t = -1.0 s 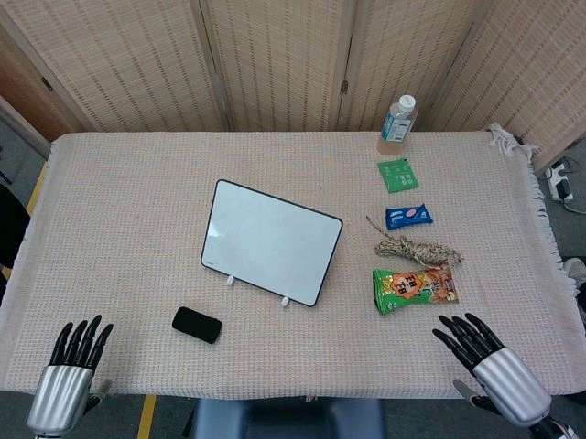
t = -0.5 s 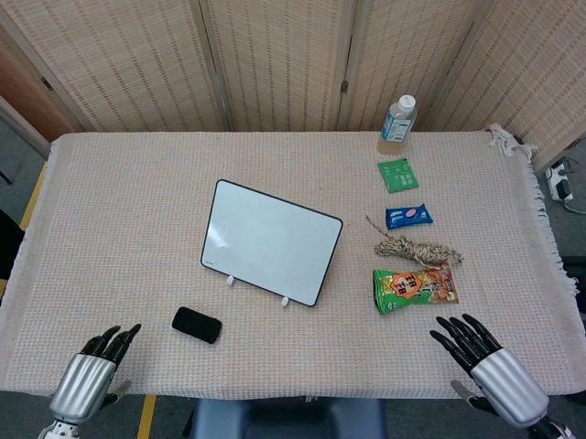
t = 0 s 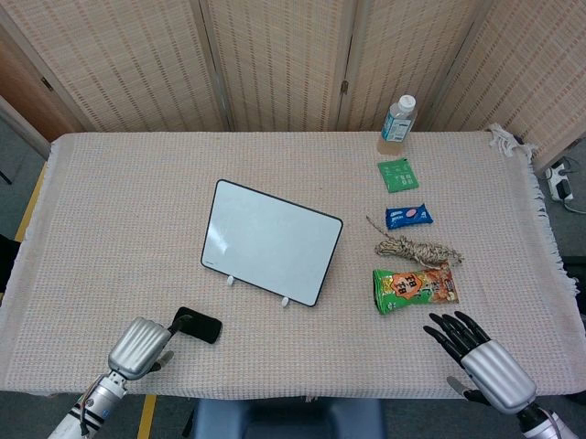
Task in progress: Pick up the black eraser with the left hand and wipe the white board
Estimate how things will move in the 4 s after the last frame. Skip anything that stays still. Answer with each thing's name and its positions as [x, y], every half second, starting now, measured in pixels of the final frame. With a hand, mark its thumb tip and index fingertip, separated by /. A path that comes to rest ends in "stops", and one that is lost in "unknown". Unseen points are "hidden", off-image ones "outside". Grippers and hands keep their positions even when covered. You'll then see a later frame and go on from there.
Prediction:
black eraser: [197, 325] [197, 325] [197, 325] [199, 322] [223, 287] [246, 257] [263, 254] [268, 255] [268, 256]
left hand: [171, 352]/[190, 318] [186, 340]/[209, 311] [185, 336]/[206, 307] [186, 330]/[201, 305] [213, 297]/[221, 273] [237, 268]/[245, 244] [254, 265]/[262, 240] [259, 267]/[267, 241] [259, 272]/[269, 239]
right hand: [448, 378]/[424, 327] [450, 373]/[426, 323] [449, 370]/[426, 318] [449, 368]/[427, 316] [451, 370]/[428, 319] [456, 362]/[436, 309] [459, 359]/[440, 305] stops

